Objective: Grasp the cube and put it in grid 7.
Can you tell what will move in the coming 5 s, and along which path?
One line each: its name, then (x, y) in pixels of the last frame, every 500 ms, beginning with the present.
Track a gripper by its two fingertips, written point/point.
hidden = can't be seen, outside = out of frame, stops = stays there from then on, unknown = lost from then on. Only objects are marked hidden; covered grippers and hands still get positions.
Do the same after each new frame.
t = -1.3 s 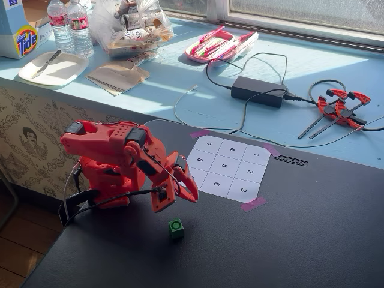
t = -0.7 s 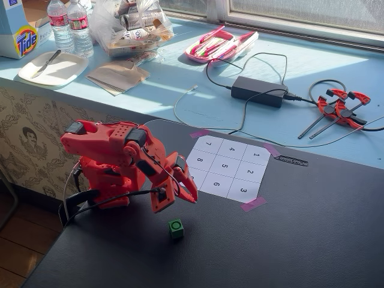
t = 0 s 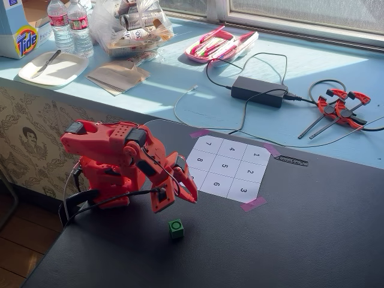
green cube: (176, 229) (176, 229) (176, 229) (176, 229) (176, 229) (176, 229) (176, 229) (177, 230) (204, 191) (217, 128) (212, 131)
red robot gripper: (196, 203)/(197, 200) (196, 203)/(197, 200) (196, 195)/(201, 190) (191, 187)/(203, 181) (167, 206)/(186, 202) (167, 227)/(184, 221) (169, 230)/(186, 220) (171, 232)/(183, 225) (201, 194)/(209, 187) (215, 131)/(216, 124) (210, 133)/(210, 126)

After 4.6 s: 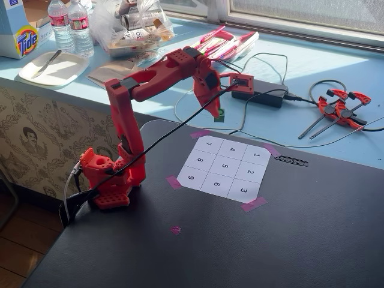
green cube: (219, 115) (210, 135) (211, 145) stops
red robot gripper: (217, 118)/(216, 111) (209, 137)/(209, 130) (209, 146)/(210, 139) (207, 143)/(209, 131) (233, 126)/(233, 117) (207, 171)/(208, 167) (189, 200)/(191, 198) (189, 207)/(190, 205) stops

